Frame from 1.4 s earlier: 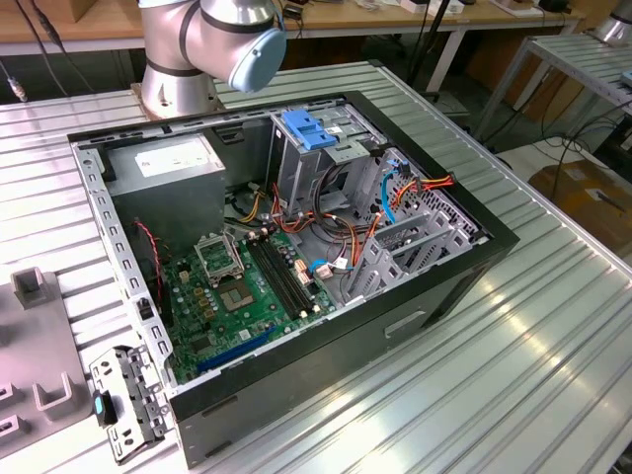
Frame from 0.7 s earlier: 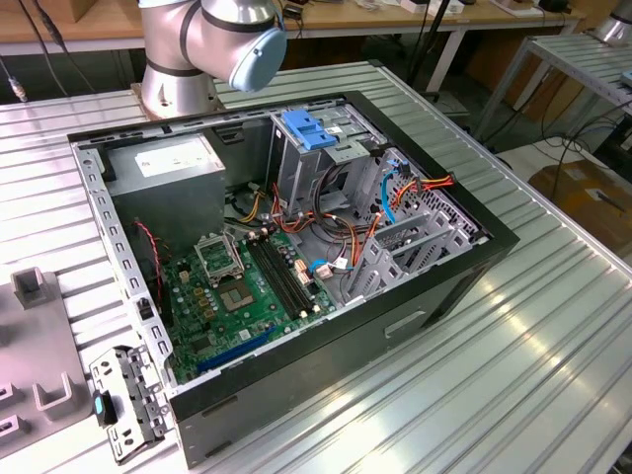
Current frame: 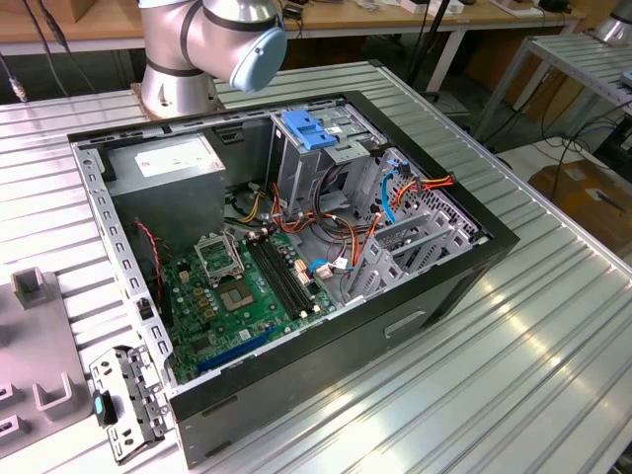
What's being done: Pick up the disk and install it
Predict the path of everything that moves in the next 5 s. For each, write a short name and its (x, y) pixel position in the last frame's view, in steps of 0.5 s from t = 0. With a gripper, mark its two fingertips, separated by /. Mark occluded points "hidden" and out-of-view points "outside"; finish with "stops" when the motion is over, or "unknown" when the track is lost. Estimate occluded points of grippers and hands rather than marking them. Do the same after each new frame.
hard disk in blue caddy: hidden hidden hidden (4, 130) (8, 113) (12, 101) (16, 89) (20, 82) (27, 78) (35, 78) (44, 77)

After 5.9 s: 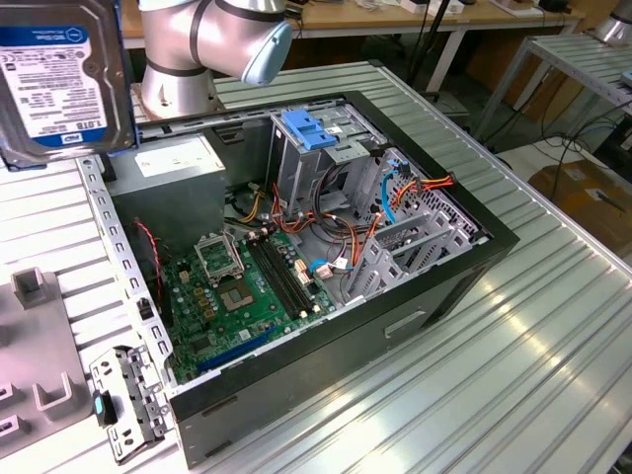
hard disk in blue caddy: (59, 75) (91, 72) (123, 68) (155, 66) (189, 63) (222, 60) (256, 58) (271, 61) (280, 65) (290, 69) (291, 71)
gripper: outside (38, 28)/(44, 45) (68, 26)/(75, 42) (103, 24)/(112, 40) (149, 22)/(159, 36) (193, 19)/(205, 33) (226, 18)/(238, 31) (246, 18)/(258, 31) (252, 25)/(265, 39) (256, 32)/(270, 46) (256, 33)/(270, 46)

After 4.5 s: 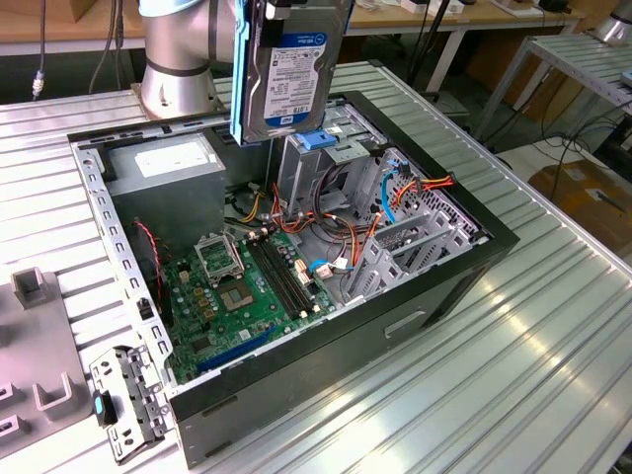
hard disk in blue caddy: (290, 69) (291, 71) (291, 71) (291, 71) (297, 76) (302, 81) (308, 86) (310, 87) (312, 89) (315, 92) (319, 96)
gripper: (256, 32)/(270, 46) (256, 33)/(270, 46) (257, 34)/(270, 48) (257, 34)/(270, 48) (259, 36)/(273, 50) (263, 40)/(277, 55) (270, 47)/(285, 62) (275, 53)/(290, 68) stops

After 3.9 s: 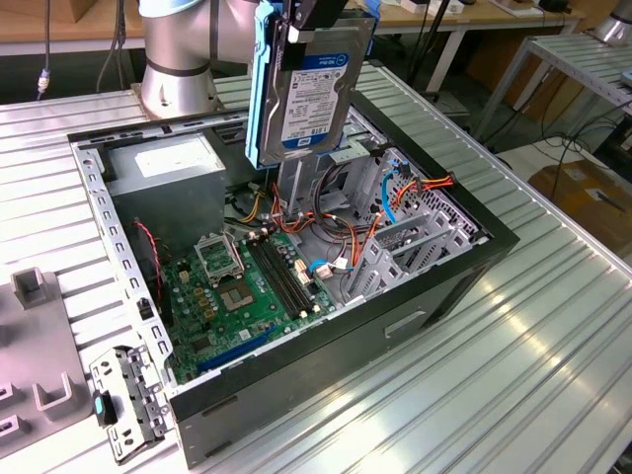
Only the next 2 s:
hard disk in blue caddy: (311, 88) (315, 91) (318, 95) (322, 98) (325, 102)
gripper: (276, 53)/(291, 68) (276, 53)/(291, 68) (276, 53)/(291, 69) (281, 58)/(296, 74) (288, 66)/(304, 82)

